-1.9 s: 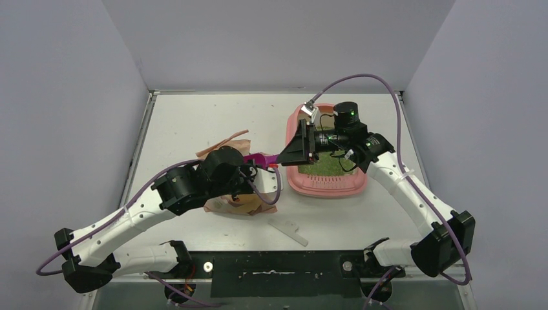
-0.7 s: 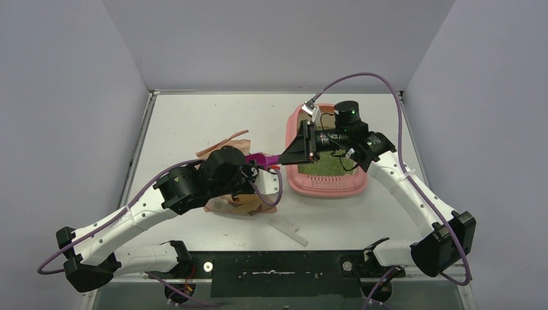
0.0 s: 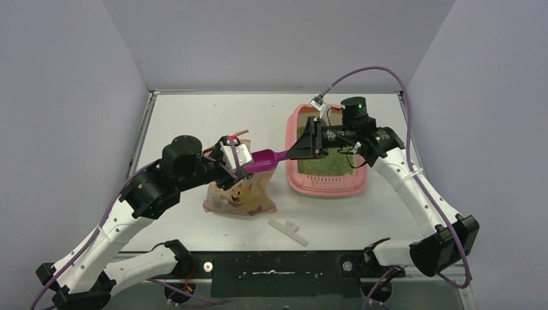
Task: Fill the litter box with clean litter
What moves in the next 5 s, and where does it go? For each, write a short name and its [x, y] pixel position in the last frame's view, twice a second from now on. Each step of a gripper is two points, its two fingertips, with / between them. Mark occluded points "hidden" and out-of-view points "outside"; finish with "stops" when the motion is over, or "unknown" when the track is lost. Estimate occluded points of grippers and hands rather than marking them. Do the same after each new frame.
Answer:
magenta plastic scoop: [268, 160] [285, 147] [284, 152] [272, 162] [270, 161] [267, 163] [267, 165] [267, 165] [265, 164] [265, 164] [269, 161]
robot's left gripper: [242, 154]/[249, 170] [213, 137]/[229, 153] [230, 133]/[243, 151] [258, 139]/[265, 160] [269, 151]/[271, 164] [270, 153]/[271, 155] [270, 155]/[270, 157] [269, 156]/[269, 158] [268, 151]/[268, 154] [267, 151]/[268, 153] [266, 144]/[270, 157]
robot's right gripper: [287, 155]/[290, 156] [304, 143]/[308, 143] [302, 146]/[306, 146] [293, 156]/[296, 155] [290, 154]/[292, 152] [289, 154]/[292, 153] [288, 154]/[291, 154] [285, 153]/[290, 151] stops

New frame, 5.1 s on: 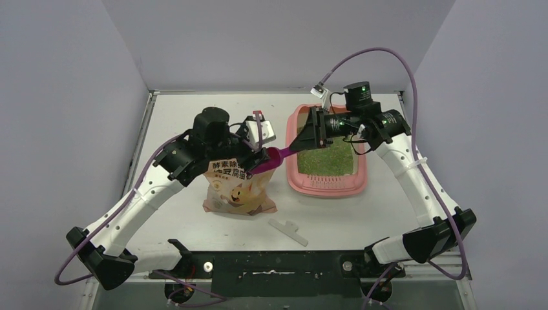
magenta plastic scoop: [270, 160] [280, 154] [291, 147] [282, 152] [271, 163] [263, 174] [259, 177] [258, 177] [260, 175] [266, 171] [273, 167]
tan printed litter bag: [238, 178] [238, 178] [238, 178] [238, 179] [238, 185] [240, 189] stops
robot's left gripper: [264, 140]/[270, 157] [220, 126]/[234, 143] [219, 136]/[231, 151] [228, 153]/[231, 158] [228, 164]/[228, 166] [227, 174]/[227, 175] [222, 167]/[228, 180] [225, 173]/[226, 174] stops
robot's right gripper: [291, 147]/[294, 147] [313, 131]/[318, 131] [306, 137]/[311, 138] [295, 140]/[300, 140] [284, 151]/[289, 150] [269, 167]/[274, 166] [262, 172]/[267, 171] [261, 171]/[266, 171] [263, 165]/[266, 167] [275, 156]/[277, 159] [287, 155]/[290, 158]

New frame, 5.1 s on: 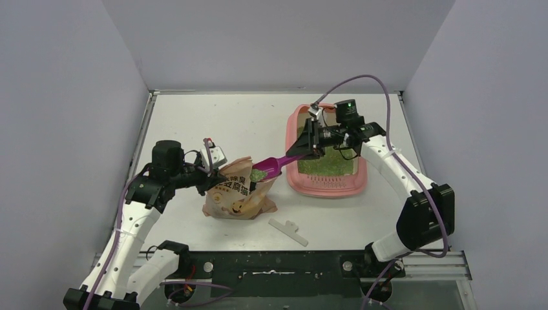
magenta plastic scoop: [274, 167] [258, 180] [260, 176] [268, 165] [273, 163] [272, 167] [261, 177] [259, 177] [264, 170] [273, 164] [275, 165]
robot's right gripper: [286, 155]/[289, 158] [256, 177]/[262, 176] [266, 167]/[270, 170] [279, 154]/[281, 158] [289, 152]/[289, 157] [288, 153]/[290, 156] [258, 175]/[264, 174] [260, 175]/[265, 176] [273, 158]/[274, 162] [285, 153]/[285, 158] [281, 158]/[282, 163]

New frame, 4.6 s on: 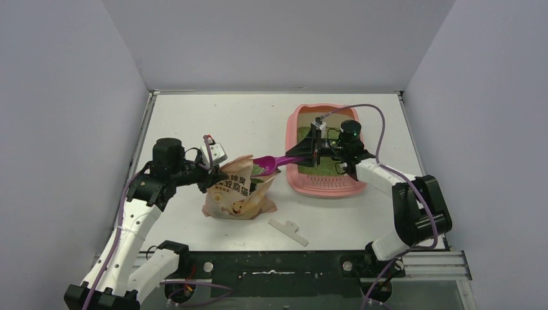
magenta plastic scoop: [274, 164] [275, 165] [277, 167] [286, 168] [294, 157] [315, 140] [333, 133] [335, 131] [330, 130] [325, 128] [320, 127]
robot's right gripper: [286, 154]/[287, 159] [283, 158]/[283, 163] [290, 158]/[291, 162] [304, 161]/[304, 165] [315, 151]/[315, 155] [337, 137]/[336, 142] [356, 130]/[355, 135] [352, 130]/[353, 135] [343, 126]/[345, 131] [339, 121]/[342, 126] [332, 122]/[335, 127]

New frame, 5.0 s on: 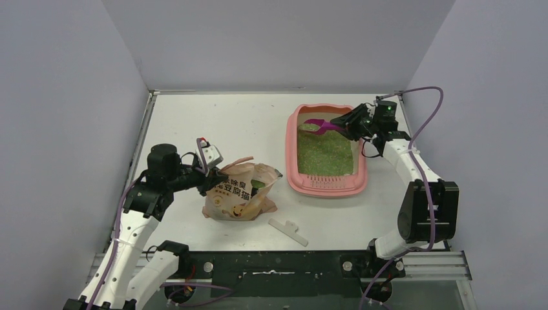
magenta plastic scoop: [320, 127] [329, 142] [335, 159] [341, 166] [350, 159] [322, 143] [293, 161] [272, 172] [263, 177] [261, 179] [259, 181]
robot's right gripper: [333, 122]/[335, 127] [347, 127]/[350, 132] [344, 157]/[347, 162] [357, 167]/[361, 171] [368, 160]/[374, 163] [339, 138]/[343, 140] [314, 151]/[317, 152] [283, 162]/[287, 162] [263, 170]/[269, 168] [257, 176]/[263, 174] [262, 166]/[268, 165]

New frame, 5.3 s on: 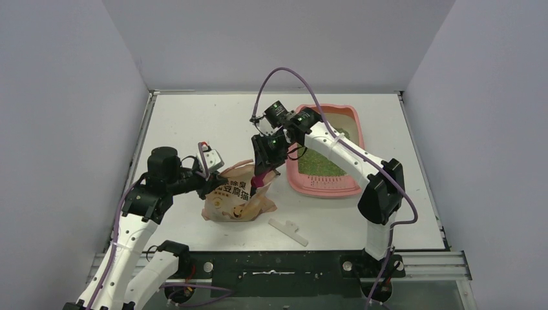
magenta plastic scoop: [258, 182] [256, 180] [256, 176] [260, 172] [267, 167] [271, 165] [271, 170] [273, 170] [276, 170] [281, 169] [288, 163]
robot's right gripper: [256, 175]/[262, 174] [256, 174]/[260, 175] [254, 166]/[257, 170] [263, 161]/[265, 166] [273, 156]/[274, 160] [279, 155]/[280, 159] [283, 160]/[284, 164] [283, 157]/[284, 162] [292, 156]/[293, 160] [299, 158]/[300, 162] [309, 155]/[309, 159]

